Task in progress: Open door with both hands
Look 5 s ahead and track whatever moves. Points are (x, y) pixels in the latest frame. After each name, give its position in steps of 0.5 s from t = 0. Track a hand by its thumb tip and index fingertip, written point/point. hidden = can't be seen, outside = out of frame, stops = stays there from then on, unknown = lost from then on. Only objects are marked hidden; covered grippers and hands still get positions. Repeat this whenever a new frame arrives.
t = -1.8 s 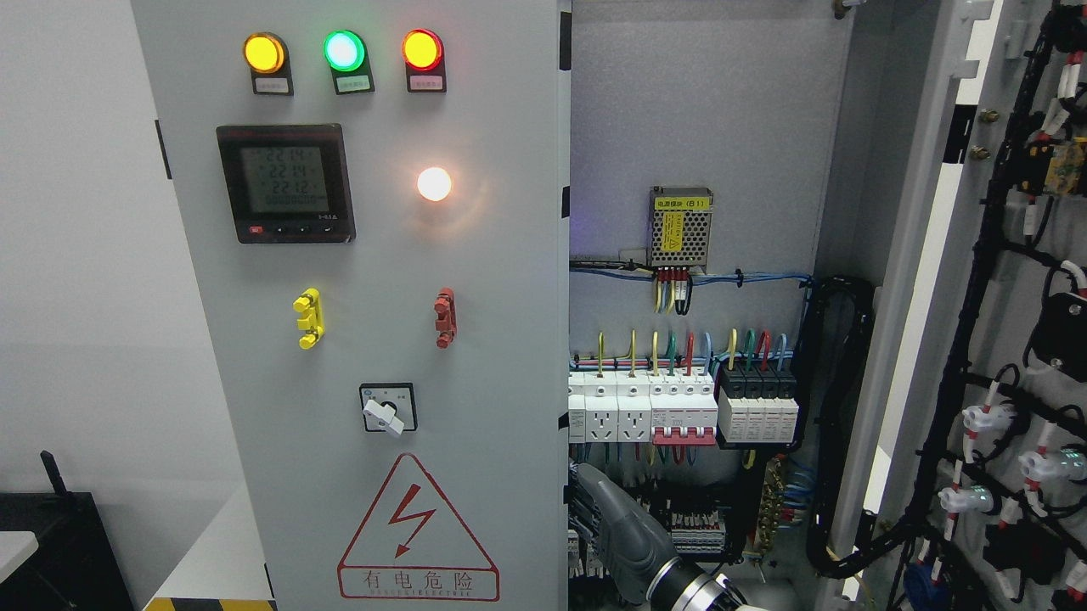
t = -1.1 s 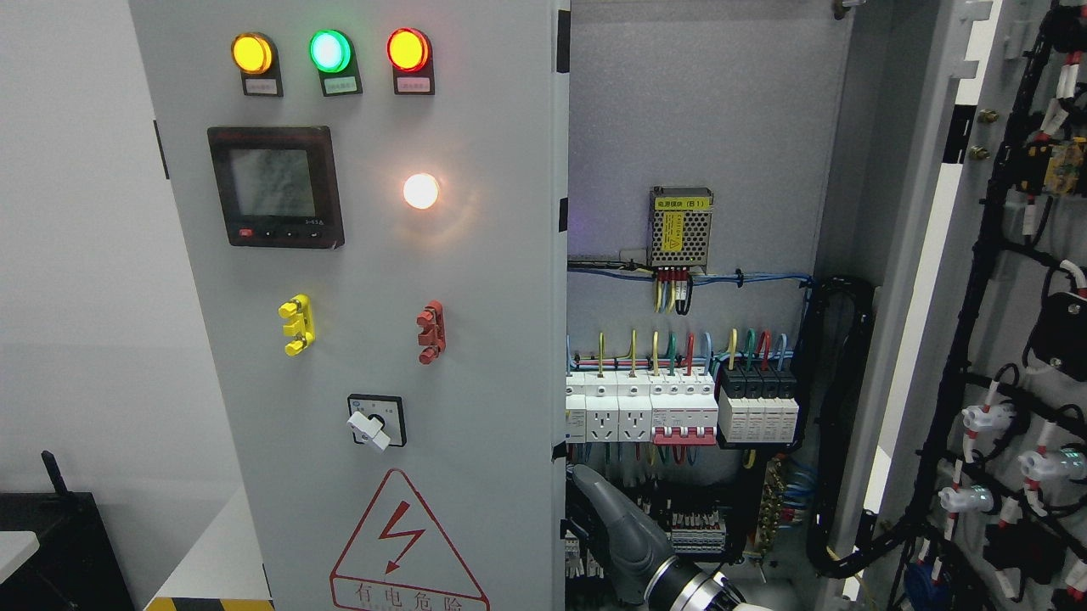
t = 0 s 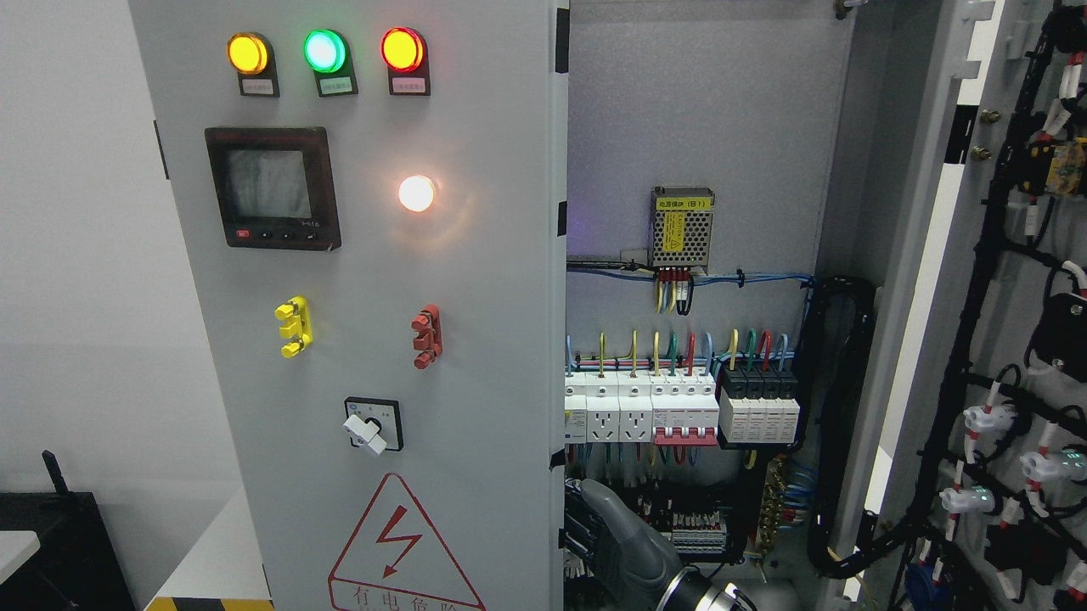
grey cabinet door with indicator lights and meter: (372, 299) (372, 299) (371, 299) (367, 300) (363, 301) (358, 303) (352, 303) (344, 305) (334, 306) (317, 308) (295, 312)
right robot hand: (562, 484)/(535, 514) (561, 490)/(535, 521) (560, 496)/(534, 526) (556, 502)/(531, 533) (551, 511)/(527, 542) (544, 518)/(520, 551) (535, 525)/(511, 560) (524, 536)/(501, 571) (512, 551)/(489, 583) (488, 564)/(469, 596) (454, 580)/(437, 606)

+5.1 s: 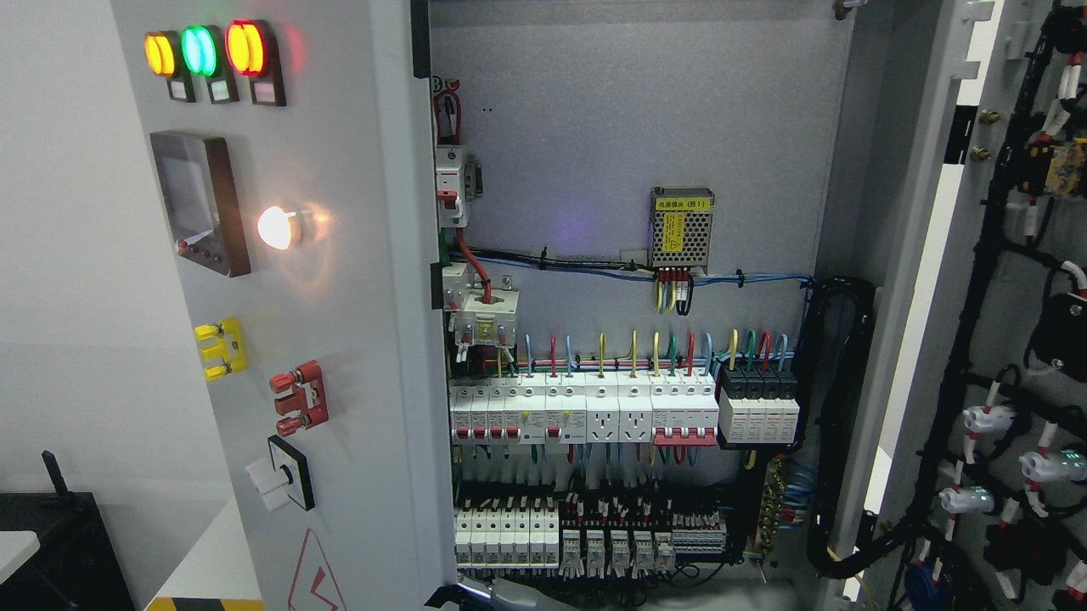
grey cabinet door with indicator lights and meter: (290, 312) (268, 314) (249, 315) (226, 317) (202, 317) (173, 315) (138, 312) (126, 312) stops
right robot hand: (447, 584)/(430, 608) (433, 599)/(411, 609) outside outside outside outside outside outside (285, 601)/(277, 609) (420, 587)/(418, 606) (559, 603)/(540, 604)

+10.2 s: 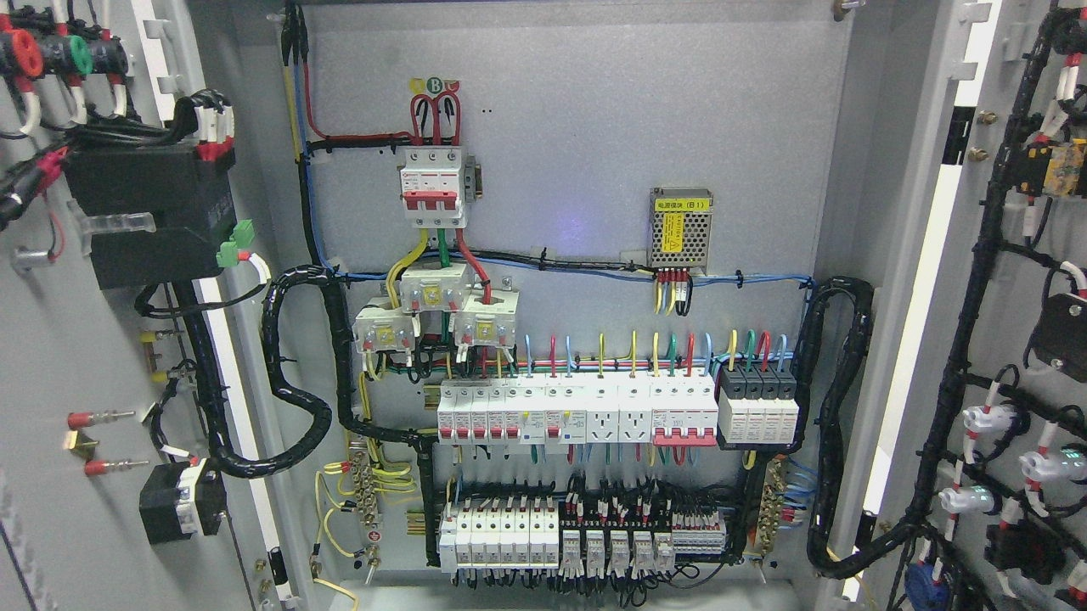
grey cabinet door with indicator lights and meter: (102, 328) (93, 331) (89, 332) (85, 332) (81, 333) (77, 333) stops

